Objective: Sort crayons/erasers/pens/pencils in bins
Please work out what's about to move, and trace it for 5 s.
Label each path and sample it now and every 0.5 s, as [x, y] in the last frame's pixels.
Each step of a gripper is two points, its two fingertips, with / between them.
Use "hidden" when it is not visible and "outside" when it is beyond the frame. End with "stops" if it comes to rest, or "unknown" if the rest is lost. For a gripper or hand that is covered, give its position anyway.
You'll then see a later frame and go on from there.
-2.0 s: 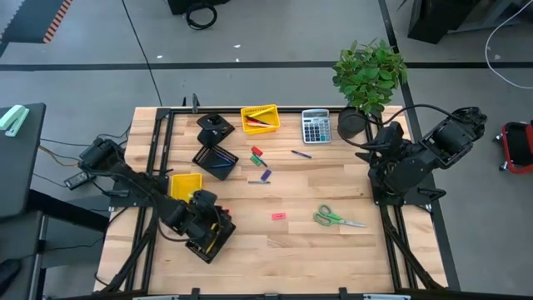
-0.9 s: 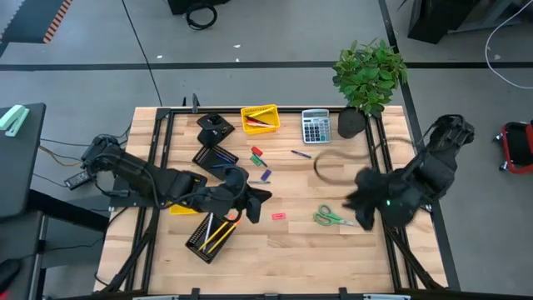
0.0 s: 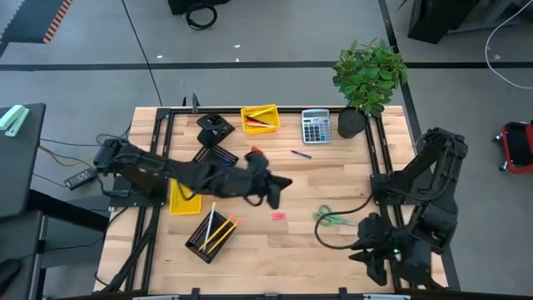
robot's left gripper: [291, 181]/[292, 182] [311, 182]/[311, 182] [304, 184]/[304, 185] [304, 184]/[305, 185] [303, 157]/[304, 158] [306, 143]/[308, 146] [309, 139]/[310, 141] [309, 140]/[311, 142] [312, 153]/[313, 157] [308, 134]/[310, 138] [305, 143]/[308, 148]
robot's right gripper: [350, 258]/[351, 249] [365, 254]/[366, 246] [365, 251]/[366, 243] [365, 252]/[366, 244] [367, 252]/[367, 244] [370, 255]/[370, 247] [370, 253]/[370, 245] [372, 254]/[372, 246] [379, 265]/[379, 257] [376, 264]/[376, 257] [375, 262]/[375, 255]

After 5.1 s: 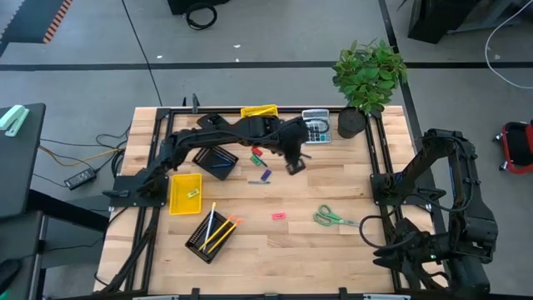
robot's left gripper: [297, 146]/[299, 152] [295, 147]/[295, 153] [300, 144]/[299, 150] [298, 151]/[298, 157] [298, 153]/[297, 159] [296, 151]/[295, 157] [300, 150]/[299, 156] [301, 149]/[300, 154] [299, 152]/[298, 157] [299, 156]/[298, 160] [298, 159]/[297, 162]
robot's right gripper: [375, 262]/[375, 254] [357, 231]/[360, 224] [328, 204]/[334, 202] [331, 204]/[338, 202] [332, 204]/[338, 201] [331, 203]/[337, 200] [326, 198]/[333, 196] stops

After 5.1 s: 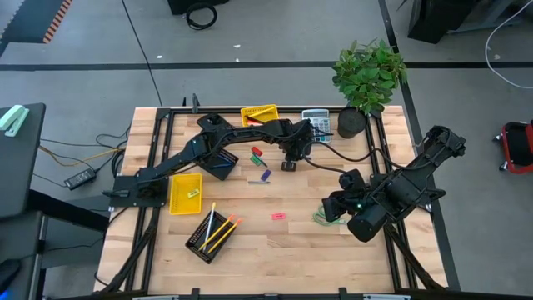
blue crayon: [301, 154] [301, 155] [300, 158] [291, 163] [280, 167] [277, 168] [277, 168] hidden hidden hidden hidden
robot's left gripper: [297, 159]/[297, 163] [295, 161]/[294, 165] [292, 162]/[292, 164] [286, 160]/[286, 161] [276, 162]/[276, 163] [272, 159]/[272, 160] [275, 165]/[276, 168] [274, 169]/[275, 174] [271, 167]/[272, 173] [269, 164]/[270, 170] [265, 163]/[266, 169]
robot's right gripper: [323, 201]/[329, 198] [323, 201]/[329, 198] [323, 201]/[329, 197] [323, 201]/[329, 197] [322, 195]/[328, 190] [324, 194]/[329, 188] [323, 194]/[329, 189] [323, 194]/[329, 189] [324, 194]/[329, 189] [318, 190]/[324, 186] [305, 180]/[311, 176]

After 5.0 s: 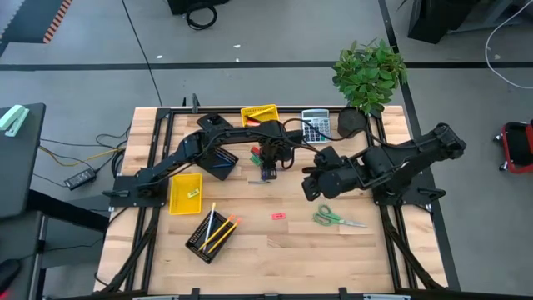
robot's left gripper: [265, 163]/[266, 169] [263, 159]/[263, 164] [266, 160]/[266, 164] [275, 166]/[275, 168] [276, 166]/[275, 173] [279, 165]/[278, 174] [281, 164]/[280, 173] [282, 165]/[282, 173] [283, 167]/[282, 175] stops
robot's right gripper: [305, 180]/[311, 176] [297, 180]/[303, 177] [296, 171]/[302, 169] [297, 181]/[303, 179] [298, 183]/[304, 180] [302, 189]/[308, 185] [302, 188]/[307, 184] [301, 185]/[307, 181] [302, 185]/[307, 181] [334, 165]/[339, 161] [331, 162]/[336, 157]

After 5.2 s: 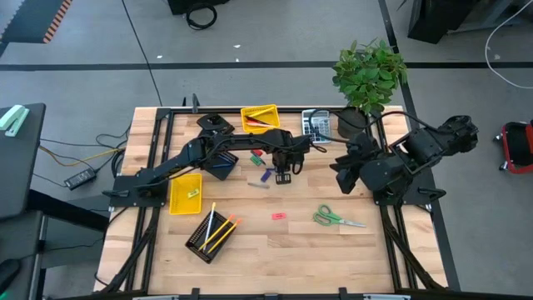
blue crayon: [275, 168] [273, 168] [258, 168] [258, 169] [258, 169] [258, 169] [258, 169] [258, 169] [258, 169] [256, 166] [248, 160]
gray crayon: [258, 185] [255, 197] [254, 203] stops
robot's left gripper: [282, 171]/[283, 172] [280, 170]/[280, 171] [267, 156]/[267, 156] [258, 158]/[259, 159] [246, 168]/[247, 173] [253, 166]/[254, 172] [260, 163]/[261, 168] [258, 170]/[260, 175] [261, 171]/[261, 172] [260, 164]/[260, 164] [250, 154]/[250, 155]
robot's right gripper: [331, 167]/[336, 161] [331, 170]/[336, 167] [330, 169]/[335, 166] [329, 164]/[334, 160] [321, 170]/[327, 166] stops

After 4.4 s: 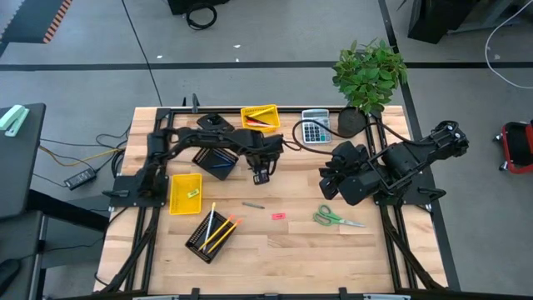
blue crayon: [257, 167] [250, 161] [244, 153] [246, 151] [247, 152] hidden hidden hidden hidden hidden hidden
robot's left gripper: [262, 165]/[262, 166] [250, 156]/[250, 156] [249, 145]/[249, 146] [245, 148]/[249, 155] [243, 147]/[249, 155] [239, 150]/[244, 158] [237, 154]/[242, 161] [240, 155]/[243, 159] [243, 158]/[243, 159] [245, 156]/[246, 157] [249, 148]/[249, 149]
robot's right gripper: [320, 170]/[326, 165] [321, 168]/[326, 162] [321, 162]/[327, 156] [320, 155]/[326, 150] [324, 156]/[331, 152] [324, 157]/[331, 152] [325, 157]/[332, 152] [325, 156]/[332, 152] [325, 156]/[332, 151] [325, 154]/[331, 149] [325, 152]/[331, 147]

